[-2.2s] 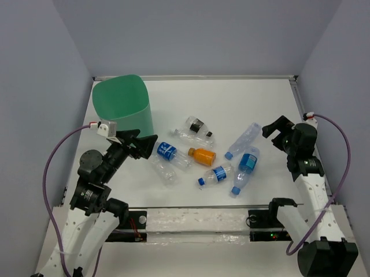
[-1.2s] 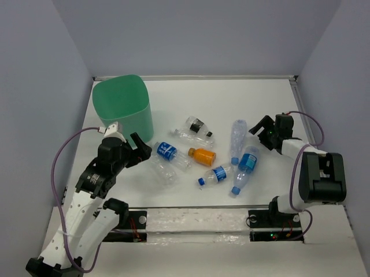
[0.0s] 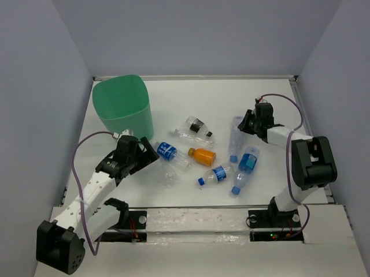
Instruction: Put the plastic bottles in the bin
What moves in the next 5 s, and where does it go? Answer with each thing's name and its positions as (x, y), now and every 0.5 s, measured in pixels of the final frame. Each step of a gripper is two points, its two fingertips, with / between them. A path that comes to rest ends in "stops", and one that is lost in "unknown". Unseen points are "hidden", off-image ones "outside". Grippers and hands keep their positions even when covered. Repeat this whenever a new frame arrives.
unlabelled bottle with blue cap: (236, 138) (221, 114) (175, 78) (140, 75) (122, 98) (121, 113) hidden hidden hidden hidden hidden
large clear bottle with white cap: (163, 170) (163, 171) (161, 171) (161, 171) (160, 172) (157, 173) (146, 142) (133, 102) (116, 89) hidden hidden
blue-label bottle with white cap: (173, 155) (173, 155) (173, 156) (173, 156) (172, 157) (171, 158) (171, 158) (170, 158) (169, 160) stops
robot's left gripper: (142, 165)/(158, 156) (145, 167)/(161, 158) (147, 164)/(162, 155) (146, 164)/(161, 156) (145, 164)/(159, 155) (145, 161)/(155, 154) (138, 140)/(150, 133) (108, 87)/(124, 78) (102, 85)/(116, 79) (104, 91)/(125, 83) (120, 102)/(142, 98)
robot's right gripper: (239, 127)/(241, 127) (243, 105)/(245, 105) (179, 61)/(182, 61) (138, 48)/(141, 47) (127, 89)/(137, 81) (166, 116)/(180, 106) (202, 140)/(219, 137) (243, 143)/(262, 151) (249, 149)/(267, 159) (245, 150)/(260, 159) (247, 149)/(262, 158)

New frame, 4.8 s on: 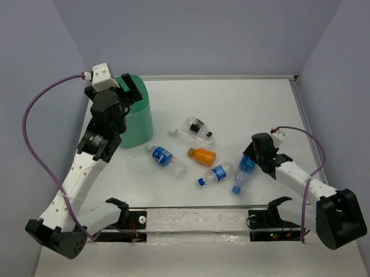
large blue-label bottle with blue cap: (245, 169) (235, 152) (220, 129) (171, 90) (140, 70) (129, 95) (129, 100) stops
blue-label bottle with white cap: (168, 161) (168, 160) (170, 160) (170, 159) (169, 160) (169, 160) (169, 160) (170, 160) (166, 159) (160, 137) (134, 94)
robot's left gripper: (109, 89)/(133, 82) (135, 123)/(154, 121) (126, 126)/(145, 127) (111, 136)/(130, 133) (115, 145)/(133, 140) (136, 158)/(152, 151) (146, 163)/(160, 154) (151, 160)/(165, 151) (157, 154)/(166, 148) (150, 133)/(162, 128) (115, 85)/(129, 77)
robot's right gripper: (248, 149)/(259, 156) (250, 152)/(261, 158) (250, 122)/(261, 128) (153, 64)/(167, 61) (126, 43)/(140, 37) (113, 75)/(130, 64) (160, 110)/(176, 98) (178, 138)/(192, 127) (191, 155)/(206, 148) (219, 164)/(235, 169) (221, 166)/(235, 174)

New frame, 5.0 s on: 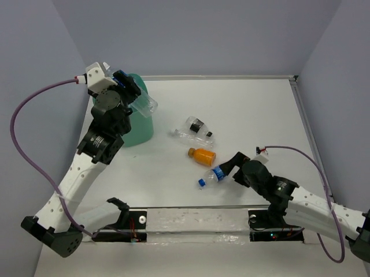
large blue-label bottle with blue cap: (129, 99) (130, 99) (134, 98) (136, 98) (137, 97) (137, 97) (137, 97) (137, 97) (129, 96) stops
blue-label bottle with white cap: (132, 91) (110, 92) (107, 88) (111, 92) (120, 98) (122, 99) (121, 100) (121, 100) (113, 101) stops
small blue-label bottle with blue cap: (216, 174) (216, 174) (215, 175) (215, 176) (216, 178) (213, 173) (187, 129) (138, 76) (141, 97) (144, 102) (145, 102)
robot's left gripper: (113, 84)/(128, 76) (86, 87)/(100, 77) (89, 81)/(102, 73) (92, 86)/(111, 76) (104, 81)/(127, 72) (107, 96)/(130, 90) (99, 124)/(119, 117) (93, 134)/(113, 125) (91, 136)/(111, 126) (107, 130)/(126, 123) (153, 140)/(169, 135)
robot's right gripper: (220, 165)/(234, 173) (218, 169)/(232, 177) (217, 167)/(230, 176) (217, 166)/(231, 175) (217, 166)/(228, 172) (220, 167)/(231, 172) (181, 104)/(195, 102) (130, 67)/(145, 59) (124, 94)/(138, 81) (134, 97)/(150, 83) (200, 113)/(215, 105)

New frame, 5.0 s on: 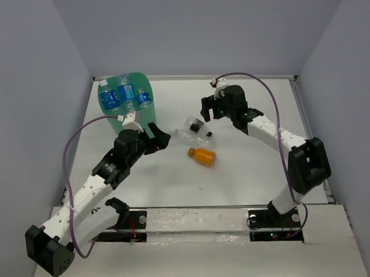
large blue-label bottle with blue cap: (127, 96) (127, 96) (127, 96) (128, 94) (127, 92) (127, 92) (127, 92) (127, 92) hidden hidden (123, 85)
small black-label bottle: (198, 126) (198, 126) (200, 124) (207, 117) (214, 109) (218, 105) (221, 101) (210, 107) (190, 106) (161, 82) (138, 86)
slim clear bottle with white cap: (193, 138) (193, 138) (193, 138) (193, 138) (193, 138) (177, 114) (161, 90) (105, 84) (117, 92) hidden (112, 100)
orange bottle: (202, 156) (202, 156) (202, 156) (202, 156) (202, 158) (200, 160) (197, 163) stops
robot's left gripper: (153, 140)/(169, 135) (168, 145)/(185, 139) (173, 143)/(189, 135) (177, 136)/(192, 128) (180, 135)/(193, 127) (184, 129)/(196, 122) (159, 93)/(173, 85) (82, 83)/(98, 70) (101, 91)/(118, 85) (86, 78)/(109, 65) (92, 100)/(114, 89)
robot's right gripper: (200, 113)/(215, 106) (194, 126)/(206, 117) (193, 126)/(200, 120) (201, 114)/(210, 108) (207, 107)/(217, 101) (209, 105)/(220, 99) (215, 97)/(227, 93) (205, 102)/(215, 98) (186, 104)/(196, 98) (155, 74)/(164, 68) (127, 76)/(137, 68)

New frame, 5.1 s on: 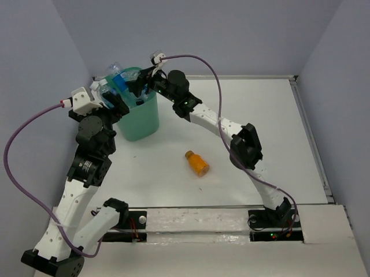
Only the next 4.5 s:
small black-label bottle: (135, 87) (146, 94) (147, 94) (147, 94) (147, 94) (147, 94) hidden hidden (143, 96) (143, 96)
slim clear bottle with white cap: (112, 100) (112, 99) (112, 99) (112, 99) (112, 99) (112, 99) (112, 100) (116, 106) stops
orange bottle: (197, 163) (197, 163) (197, 163) (195, 159) (186, 143) (158, 94) (134, 86) (135, 97) stops
robot's left gripper: (95, 104)/(117, 94) (95, 107)/(116, 97) (99, 105)/(120, 97) (97, 105)/(119, 97) (96, 107)/(117, 99) (96, 107)/(117, 99) (96, 107)/(117, 99) (95, 107)/(116, 99) (92, 108)/(113, 100) (115, 110)/(135, 109)
robot's right gripper: (126, 81)/(139, 71) (147, 92)/(161, 81) (186, 149)/(201, 140) (191, 163)/(205, 155) (184, 152)/(193, 147) (151, 84)/(162, 78) (128, 91)/(137, 85) (119, 98)/(134, 86) (139, 91)/(157, 77) (217, 134)/(234, 127)

